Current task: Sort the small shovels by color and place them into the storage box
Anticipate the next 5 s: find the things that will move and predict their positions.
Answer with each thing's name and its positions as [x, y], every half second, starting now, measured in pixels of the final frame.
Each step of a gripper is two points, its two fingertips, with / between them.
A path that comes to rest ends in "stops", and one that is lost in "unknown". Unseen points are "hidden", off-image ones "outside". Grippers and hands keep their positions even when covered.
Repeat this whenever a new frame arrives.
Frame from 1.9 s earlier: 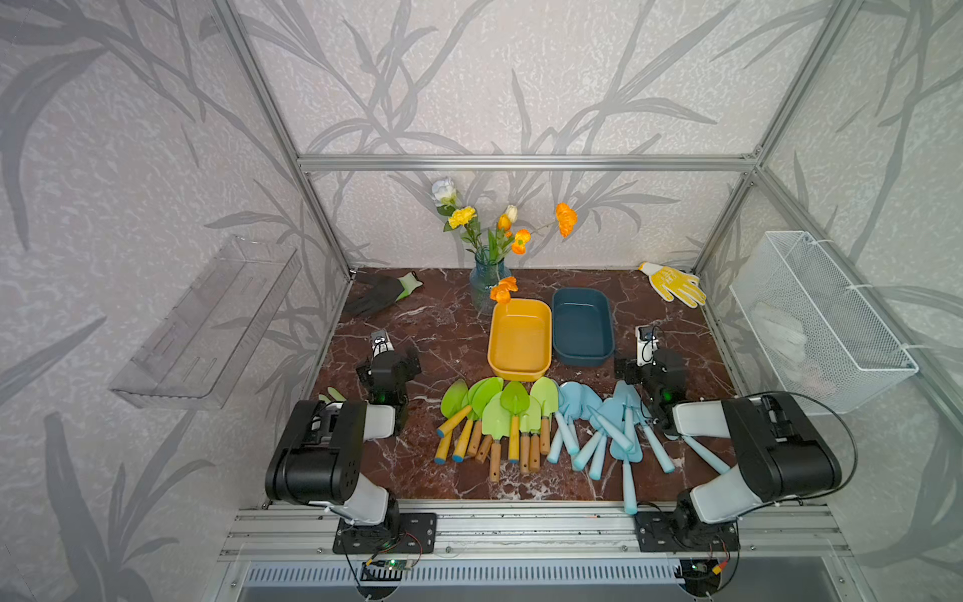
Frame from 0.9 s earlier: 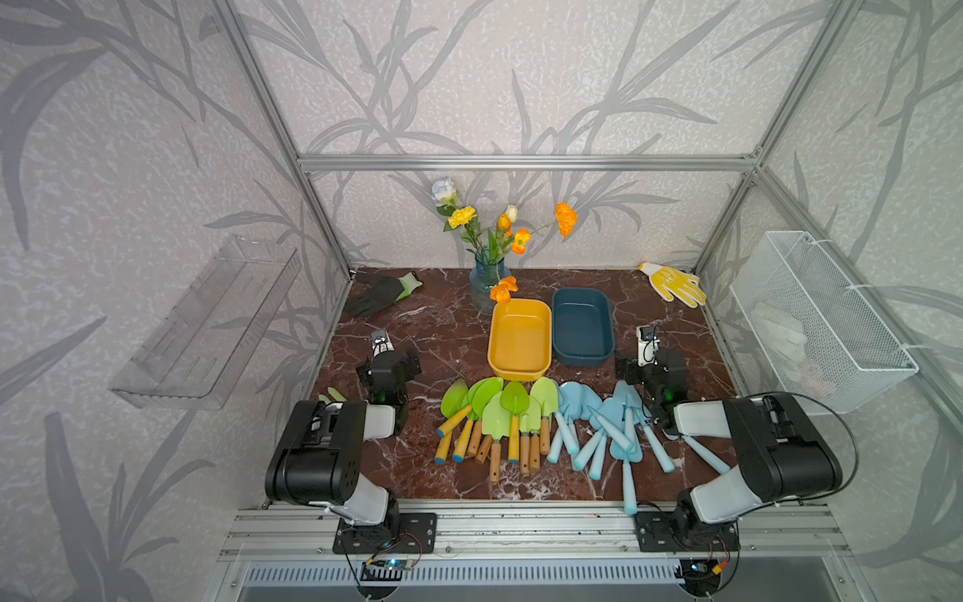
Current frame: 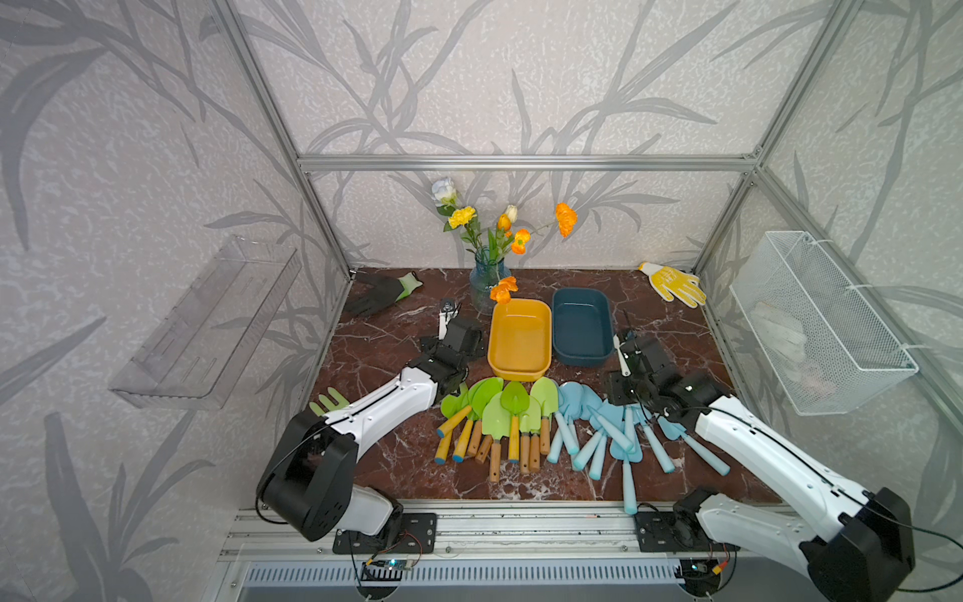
light blue square shovel: [602, 415] [602, 415] [602, 415] [608, 412] [625, 386] [596, 323] [586, 318] [590, 330] stops
robot's left gripper: [434, 336]/[471, 331] [442, 326]/[480, 320] [439, 332]/[476, 325] [440, 331]/[477, 324] [440, 332]/[477, 325] [432, 353]/[471, 349] [428, 399]/[468, 398] [429, 413]/[468, 411] [434, 420]/[471, 420] [438, 424]/[459, 426] [443, 422]/[451, 423]
robot's right gripper: [603, 380]/[625, 378] [608, 431]/[628, 430] [605, 438]/[619, 437] [609, 442]/[618, 442] [627, 424]/[636, 425] [595, 340]/[603, 341] [579, 339]/[586, 341] [588, 352]/[596, 354] [583, 329]/[601, 332] stops

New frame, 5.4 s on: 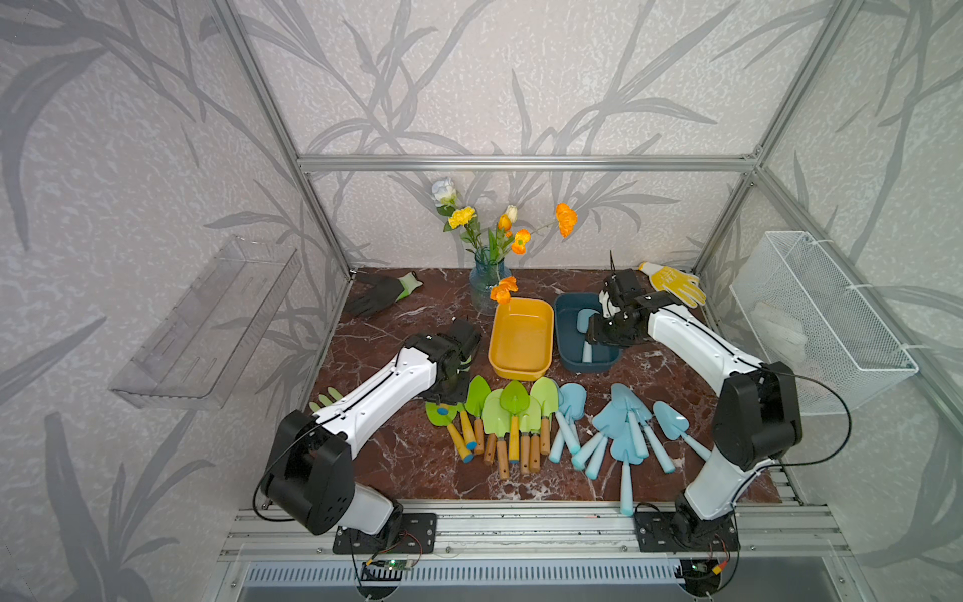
light blue pointed shovel: [600, 432] [600, 432] [600, 432] [600, 432] [600, 432] [600, 432] [600, 432] [600, 434] [601, 427] [600, 395] [595, 348]
green shovel with yellow handle: [457, 375] [500, 342] [527, 329] [534, 336] stops
robot's left gripper: [443, 397]/[451, 398] [493, 349]/[500, 348] [522, 348]/[529, 347] [528, 358]/[535, 356] [518, 358]/[540, 353] [512, 339]/[538, 335] [504, 355]/[531, 353] [502, 359]/[529, 356] [502, 359]/[529, 356] [502, 359]/[529, 356] [494, 364]/[522, 363]
robot's right gripper: [586, 336]/[604, 338] [605, 337]/[624, 340] [624, 361]/[644, 365] [625, 372]/[645, 377] [619, 381]/[639, 384] [596, 426]/[616, 430] [584, 435]/[602, 444] [583, 443]/[599, 451] [595, 451]/[603, 455] [597, 438]/[605, 440] [596, 356]/[603, 358]

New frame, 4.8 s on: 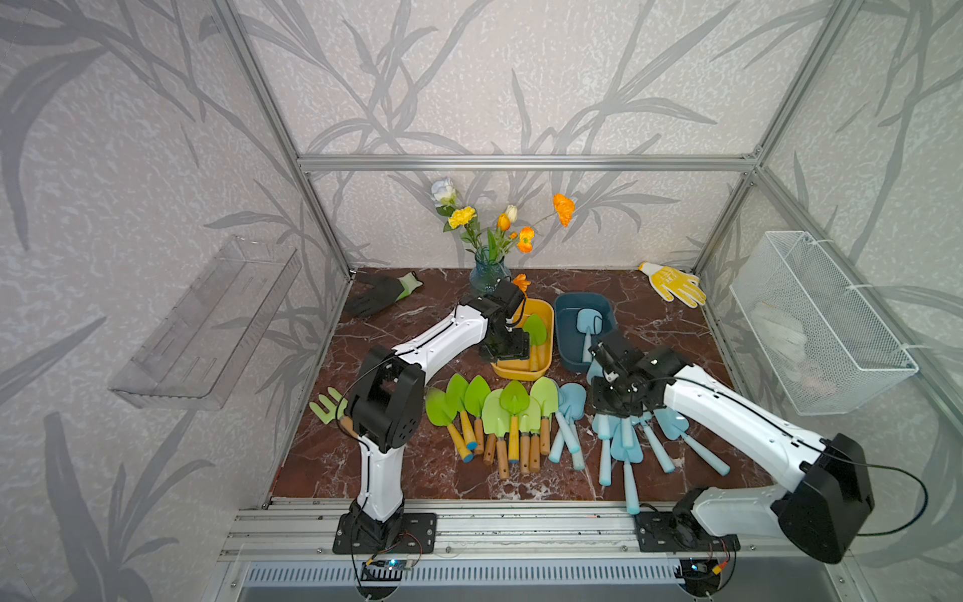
light blue pointed shovel: [599, 376] [590, 306] [577, 321] [575, 328] stops
green shovel with yellow handle: [462, 408] [462, 408] [462, 408] [462, 408] [462, 408] [459, 411] [454, 402] [471, 348] [507, 327] [522, 334] [527, 337]
robot's left gripper: [500, 359]/[527, 357] [475, 372]/[505, 371] [440, 409]/[472, 405] [441, 423]/[473, 417] [446, 424]/[475, 418] [450, 433]/[470, 429] [451, 426]/[460, 425] [469, 369]/[478, 368] [505, 344]/[512, 344] [521, 354]/[528, 354] [514, 357]/[534, 356]
robot's right gripper: [595, 404]/[603, 406] [583, 321]/[589, 323] [569, 328]/[575, 330] [570, 340]/[580, 342] [572, 336]/[585, 339] [574, 344]/[587, 346] [575, 350]/[588, 352] [580, 345]/[593, 348] [609, 360]/[623, 364] [615, 381]/[630, 387] [621, 398]/[637, 403]

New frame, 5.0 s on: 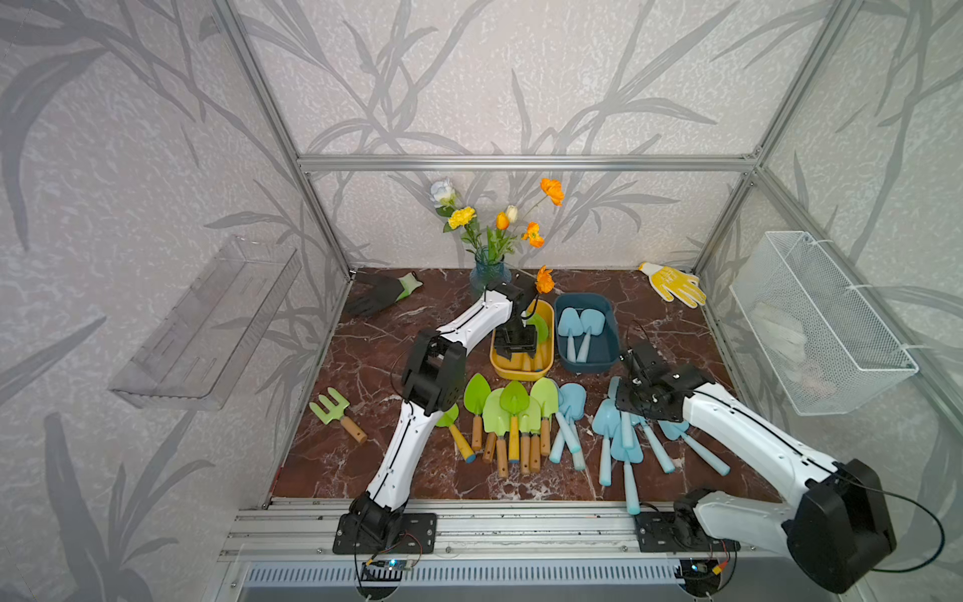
light blue pointed shovel: [606, 436] [606, 436] [605, 436] [602, 438] [601, 364] [595, 319] [590, 324] stops
green shovel with yellow handle: [450, 421] [450, 421] [450, 421] [450, 421] [450, 421] [450, 421] [450, 421] [450, 421] [449, 410] [449, 391] [473, 359]
robot's left gripper: [514, 357]/[534, 356] [503, 349]/[526, 348] [499, 356]/[523, 355] [498, 356]/[522, 355] [495, 357]/[518, 357] [475, 367]/[499, 367] [450, 390]/[478, 390] [443, 420]/[473, 418] [434, 454]/[461, 450] [432, 446]/[441, 445] [470, 368]/[478, 368]
robot's right gripper: [621, 398]/[637, 403] [609, 421]/[625, 425] [600, 457]/[615, 458] [600, 463]/[608, 463] [601, 380]/[609, 382] [582, 330]/[589, 331] [586, 342]/[595, 344] [589, 333]/[604, 335] [588, 345]/[602, 347] [586, 345]/[600, 347] [592, 339]/[606, 341]

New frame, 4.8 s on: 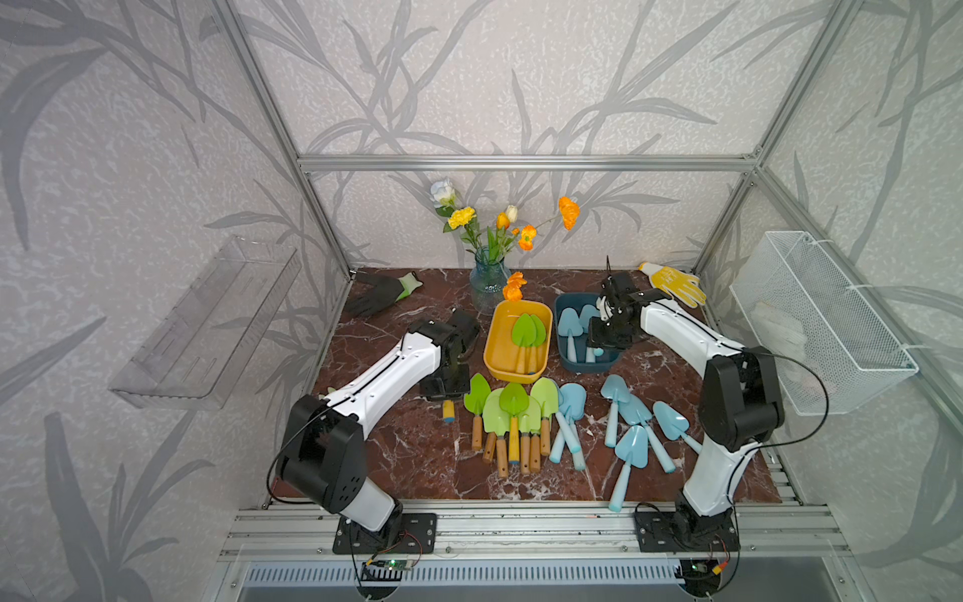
light blue round shovel: [566, 417] [566, 417] [566, 417] [566, 417] [565, 417] [564, 417] [566, 416] [576, 395] [589, 341] [582, 318] [577, 327]
green shovel with yellow handle: [448, 381] [501, 334] [511, 337] stops
robot's left gripper: [445, 400]/[453, 400] [498, 349]/[505, 350] [509, 352]/[516, 352] [505, 359]/[525, 360] [500, 339]/[521, 340] [495, 349]/[515, 350] [492, 350]/[512, 351] [492, 350]/[513, 350] [485, 353]/[506, 353] [451, 376]/[476, 375] [440, 409]/[470, 407]
robot's right gripper: [586, 342]/[600, 344] [607, 346]/[621, 349] [626, 369]/[642, 373] [610, 397]/[626, 400] [569, 433]/[584, 431] [555, 431]/[570, 426] [561, 439]/[568, 437] [579, 430]/[587, 427] [600, 349]/[609, 350] [581, 341]/[588, 342] [575, 342]/[587, 344]

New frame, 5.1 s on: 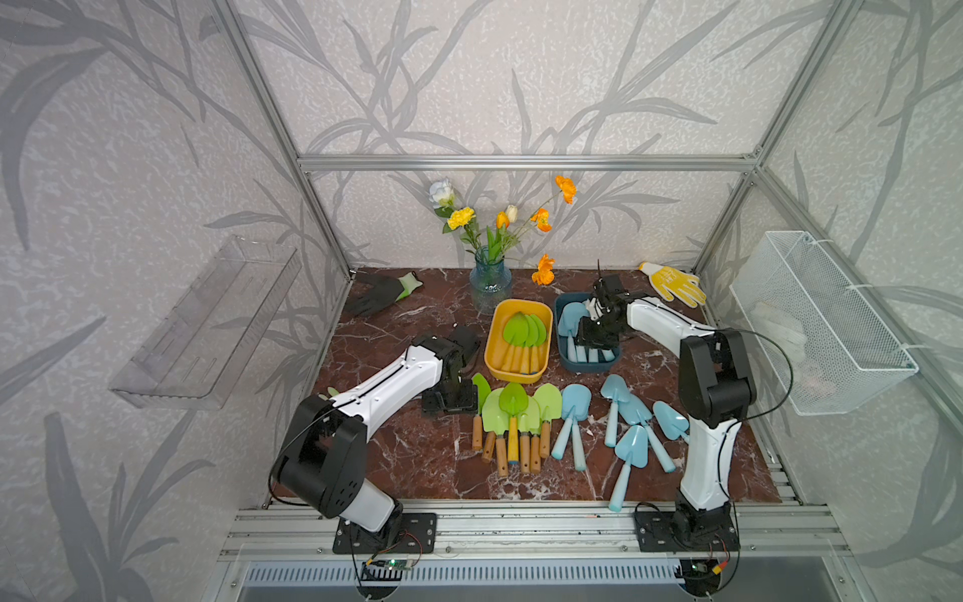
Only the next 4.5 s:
green shovel with wooden handle: [477, 408] [477, 408] [467, 405] [468, 354] [490, 344] [514, 339] [522, 338] stops
robot's left gripper: [439, 416]/[470, 413] [453, 430]/[481, 426] [458, 444]/[467, 443] [453, 389]/[460, 389] [501, 352]/[507, 353] [511, 360]/[521, 361] [511, 362]/[525, 363] [495, 333]/[515, 332] [485, 348]/[506, 348] [486, 347]/[506, 347]
robot's right gripper: [575, 341]/[588, 343] [582, 323]/[595, 325] [583, 337]/[597, 340] [586, 340]/[600, 343] [605, 349]/[620, 351] [616, 364]/[631, 367] [608, 376]/[624, 378] [554, 429]/[571, 424] [554, 440]/[571, 438] [564, 446]/[572, 446]

